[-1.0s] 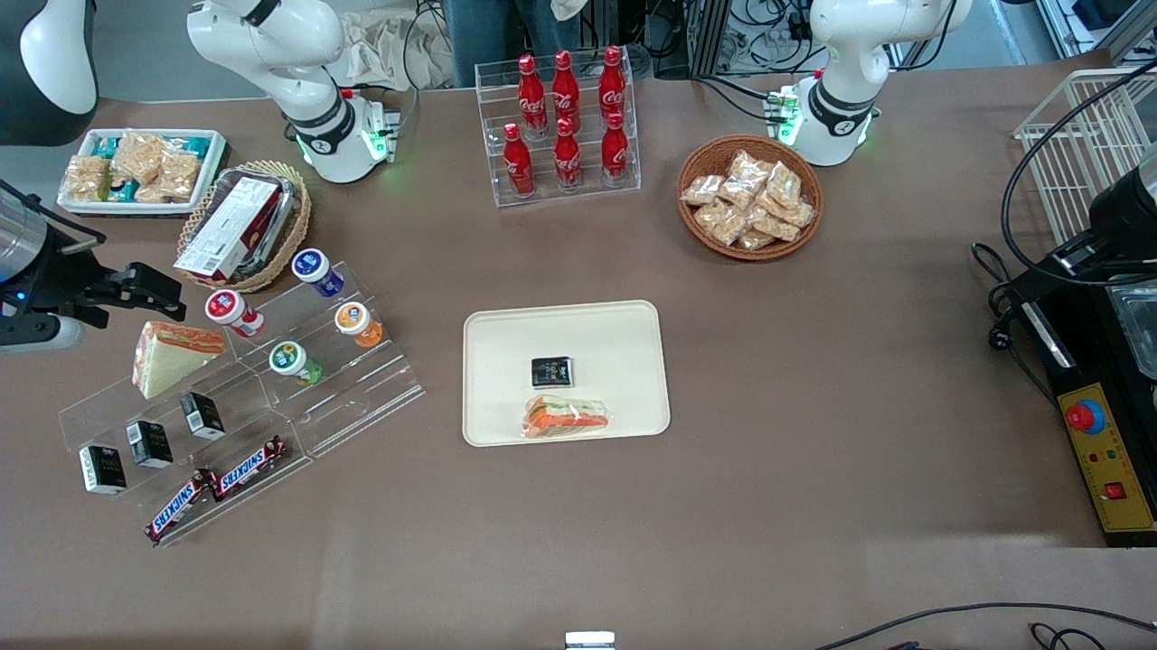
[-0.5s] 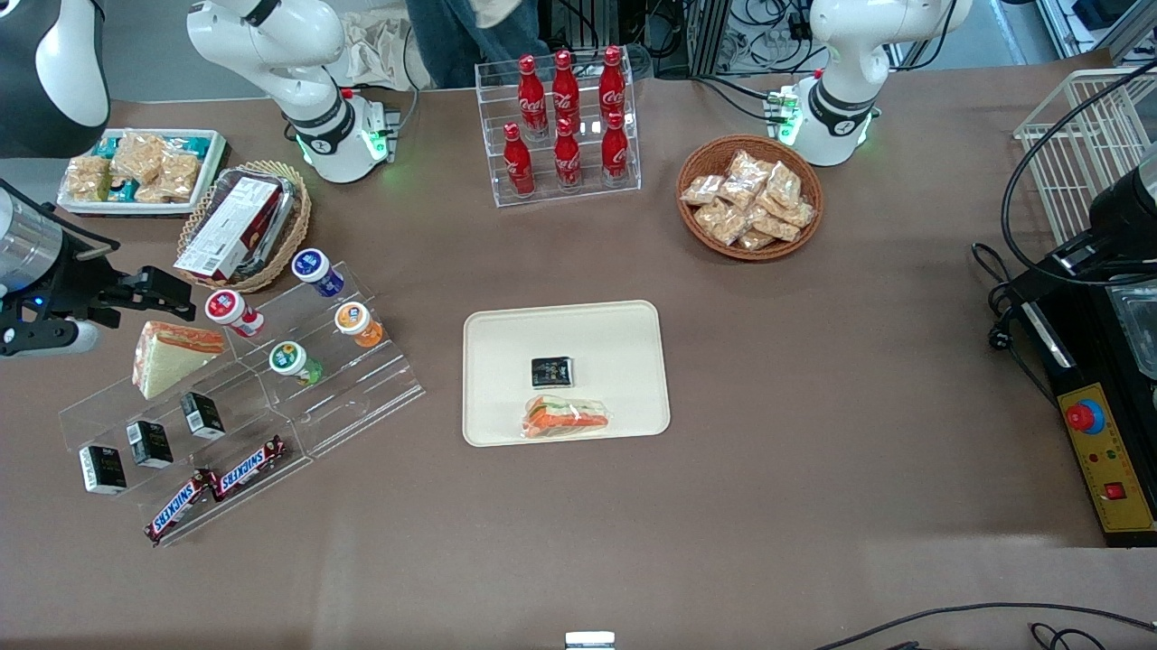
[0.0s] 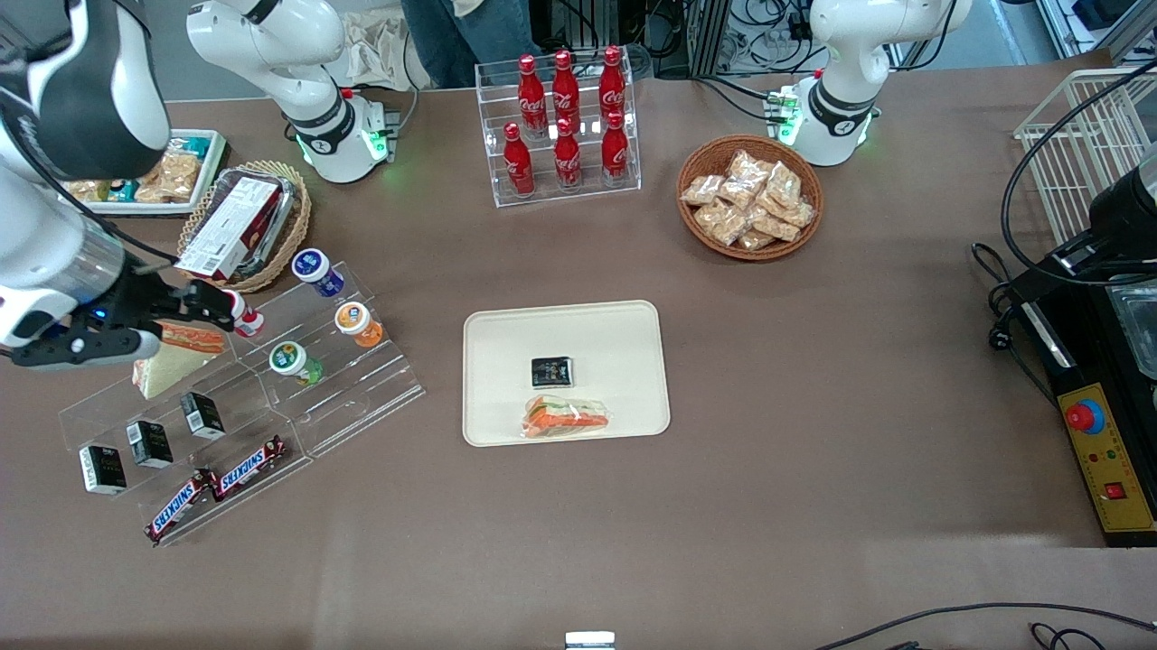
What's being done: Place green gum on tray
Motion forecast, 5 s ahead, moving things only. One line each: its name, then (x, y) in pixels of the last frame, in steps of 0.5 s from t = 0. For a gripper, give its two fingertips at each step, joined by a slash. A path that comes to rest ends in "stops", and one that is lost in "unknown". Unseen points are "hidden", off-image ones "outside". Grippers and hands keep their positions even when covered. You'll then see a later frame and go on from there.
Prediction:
green gum bottle: (295, 363) (295, 363) (295, 363) (295, 363) (295, 363) (295, 363) (296, 365) (298, 368) (280, 362) (314, 350) (426, 329)
gripper: (166, 335)/(231, 326) (205, 349)/(265, 341) (237, 354)/(291, 347) (253, 361)/(304, 354) (263, 362)/(313, 356) (275, 364)/(320, 357) (284, 364)/(315, 358) (279, 369)/(310, 363) (244, 359)/(279, 353) (290, 345)/(326, 341) (409, 315)/(443, 317)

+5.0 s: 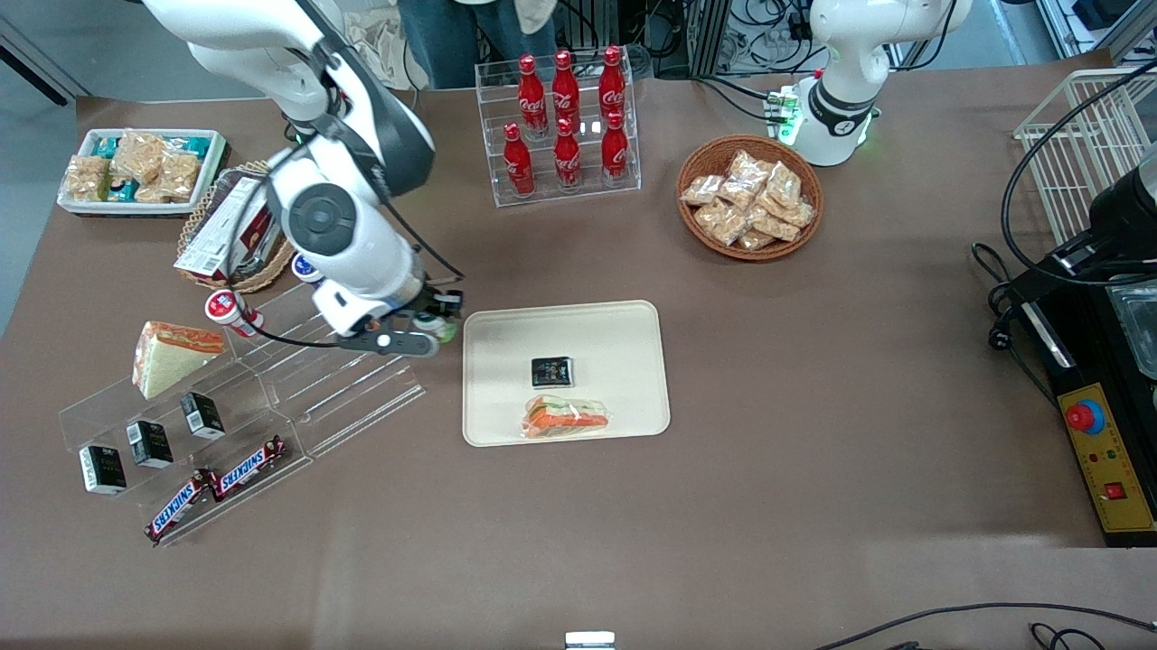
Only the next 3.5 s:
green gum bottle: (436, 327) (477, 336) (491, 343) stops
gripper: (417, 315)/(450, 317) (458, 329)/(489, 332) (483, 339)/(511, 341) (482, 341)/(510, 343) (481, 342)/(509, 345) (469, 342)/(515, 346) (465, 349)/(512, 353) (391, 348)/(445, 349)

